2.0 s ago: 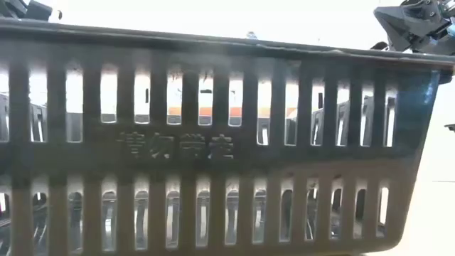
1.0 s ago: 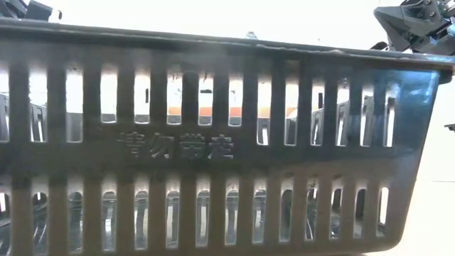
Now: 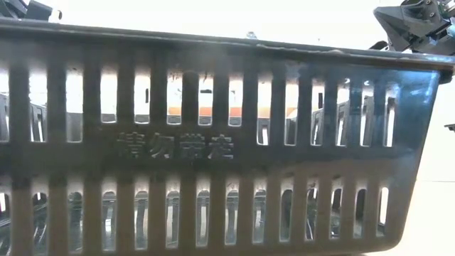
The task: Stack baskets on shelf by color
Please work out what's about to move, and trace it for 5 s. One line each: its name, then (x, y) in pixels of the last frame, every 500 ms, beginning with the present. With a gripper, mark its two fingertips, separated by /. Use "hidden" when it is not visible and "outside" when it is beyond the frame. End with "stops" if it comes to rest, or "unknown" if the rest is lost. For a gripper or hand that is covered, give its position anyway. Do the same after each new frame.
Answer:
left gripper: (28, 53)/(11, 55) (31, 55)/(12, 57) (36, 56)/(18, 58) (44, 57)/(24, 59) (51, 58)/(31, 60) (64, 62)/(45, 64) (79, 83)/(63, 83) (97, 121)/(82, 116) (101, 116)/(81, 109) (114, 101)/(94, 93) (166, 47)/(158, 44)
right gripper: (374, 11)/(395, 51) (361, 15)/(383, 50) (346, 9)/(363, 48) (329, 15)/(338, 44) (311, 30)/(309, 38) (304, 37)/(304, 44) (302, 47)/(304, 53) (307, 60)/(310, 65) stops

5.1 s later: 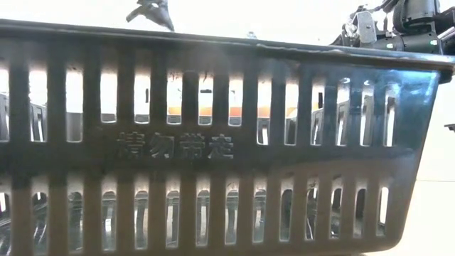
left gripper: (176, 36)/(171, 34) (208, 59)/(203, 59) (212, 63)/(206, 62) (206, 51)/(199, 50) (168, 66)/(161, 65) (164, 77)/(156, 76) (166, 72)/(158, 71) (168, 67)/(161, 66) (221, 21)/(216, 30) (242, 61)/(212, 62) (263, 101)/(208, 94)
right gripper: (307, 60)/(310, 65) (313, 63)/(316, 69) (316, 65)/(319, 71) (316, 65)/(319, 71) (318, 64)/(321, 70) (318, 64)/(321, 70) (318, 64)/(321, 70) (318, 64)/(321, 70) (318, 64)/(321, 70) (319, 66)/(322, 71) (321, 68)/(324, 73)

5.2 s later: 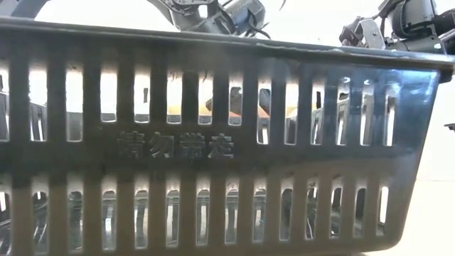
left gripper: (272, 117)/(207, 107) (262, 116)/(203, 108) (252, 114)/(200, 109) (230, 71)/(197, 69) (205, 18)/(195, 20) outside (178, 36)/(173, 35) (170, 41)/(164, 40) (166, 45)/(160, 43) (171, 37)/(166, 37) (177, 24)/(174, 26)

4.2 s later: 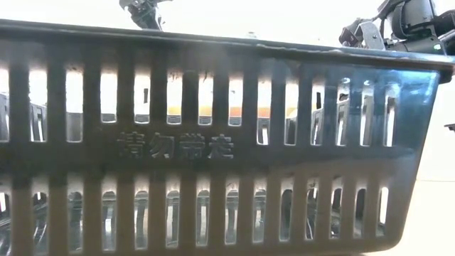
left gripper: (167, 45)/(161, 43) (173, 32)/(169, 33) (180, 19)/(177, 22) (222, 47)/(218, 48) (265, 75)/(258, 75) (307, 103)/(299, 101) (310, 110)/(301, 106) (310, 102)/(301, 99) (310, 108)/(300, 105) (308, 110)/(284, 105) (304, 111)/(276, 107)

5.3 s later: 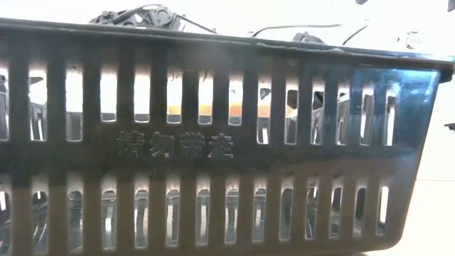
left gripper: (299, 112)/(274, 110) (299, 112)/(274, 110) (299, 75)/(281, 76) (300, 29)/(291, 33) (243, 11)/(239, 15) (182, 15)/(180, 17) (190, 13)/(187, 15) outside outside (183, 20)/(180, 22) (171, 44)/(165, 43)

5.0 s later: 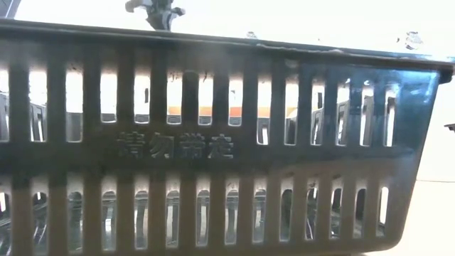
left gripper: (171, 44)/(165, 43) (169, 53)/(163, 51) (164, 38)/(158, 37) (176, 34)/(171, 33) (166, 39)/(159, 40) (157, 45)/(147, 46) (152, 60)/(136, 63) (149, 81)/(126, 88) (147, 102)/(116, 112) (155, 108)/(128, 107) outside
right gripper: outside outside outside outside outside (309, 42)/(313, 47) (307, 43)/(311, 48) (303, 45)/(307, 50) (299, 48)/(304, 52) stops

